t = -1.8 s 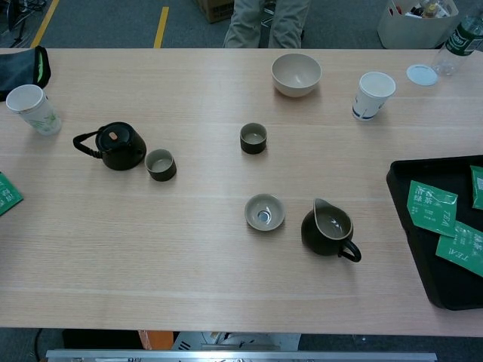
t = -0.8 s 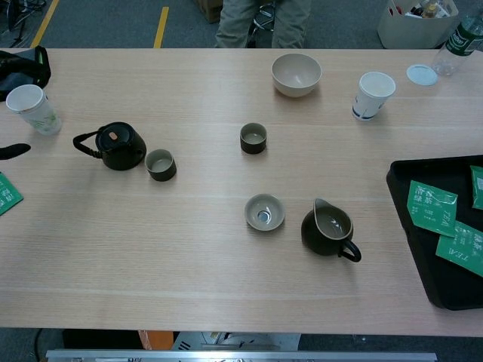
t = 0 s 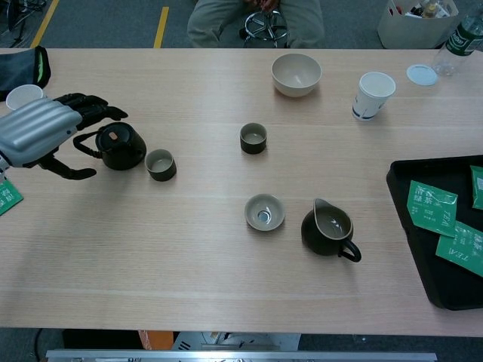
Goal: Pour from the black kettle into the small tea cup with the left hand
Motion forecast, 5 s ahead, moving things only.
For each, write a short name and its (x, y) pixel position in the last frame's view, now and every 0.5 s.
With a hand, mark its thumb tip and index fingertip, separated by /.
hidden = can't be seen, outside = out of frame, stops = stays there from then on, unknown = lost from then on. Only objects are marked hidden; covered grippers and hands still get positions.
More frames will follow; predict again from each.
left robot hand: (95, 172)/(127, 115) (105, 170)/(135, 118) (104, 155)/(134, 106) (103, 138)/(133, 92) (107, 134)/(131, 104) (116, 134)/(138, 107) (118, 135)/(134, 113) (117, 135)/(130, 115) (122, 134)/(134, 115) (124, 136)/(137, 118) (112, 142)/(130, 120)

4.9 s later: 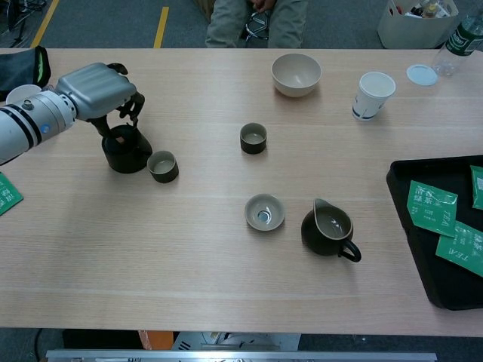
black kettle: (125, 143) (125, 143) (123, 146) (119, 152) (115, 152) (106, 158) (104, 156) (103, 151) (104, 149) (107, 150) (108, 151)
left robot hand: (114, 142)/(131, 119) (106, 143)/(124, 122) (108, 148)/(122, 128) (112, 152)/(123, 134) (101, 152)/(109, 136) (91, 155)/(95, 140) (87, 155)/(88, 138) (88, 153)/(83, 136) (104, 153)/(85, 136) (132, 153)/(89, 138) (131, 158)/(92, 140)

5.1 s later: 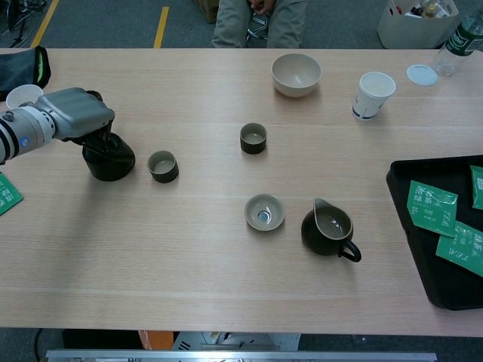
black kettle: (108, 151) (90, 143) (80, 129) (84, 119) (85, 115) (88, 112) (97, 118) (109, 125) (117, 126) stops
left robot hand: (131, 158)/(92, 141) (132, 134)/(81, 126) (114, 90)/(68, 98) (110, 72)/(69, 88) (112, 78)/(65, 87) (105, 83)/(68, 86) (115, 90)/(77, 91) (131, 101)/(93, 100) (140, 110)/(104, 107) (141, 115)/(108, 110) (141, 120)/(111, 113)

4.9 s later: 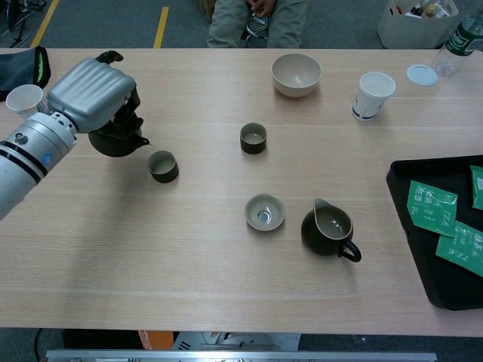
black kettle: (115, 126) (115, 127) (115, 125) (113, 124) (112, 121) (114, 124) (117, 129) (113, 126) (101, 134) (95, 139) (97, 142)
left robot hand: (141, 119)/(110, 112) (143, 121)/(112, 114) (143, 122)/(113, 115) (141, 123)/(112, 115) (140, 121)/(111, 113) (139, 121)/(109, 114) (138, 119)/(104, 115) (124, 120)/(93, 111) (110, 130)/(82, 121) (105, 135)/(78, 127) (106, 133)/(87, 125)

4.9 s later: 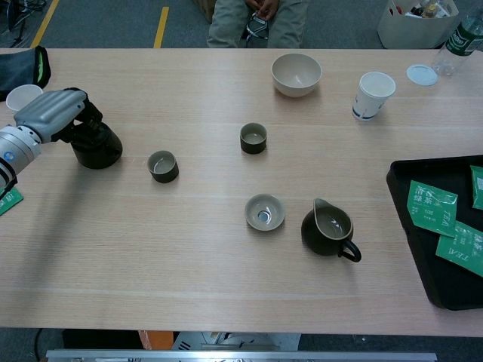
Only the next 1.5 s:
left robot hand: (103, 136)/(78, 129) (118, 120)/(122, 109) (95, 109)/(105, 80) outside

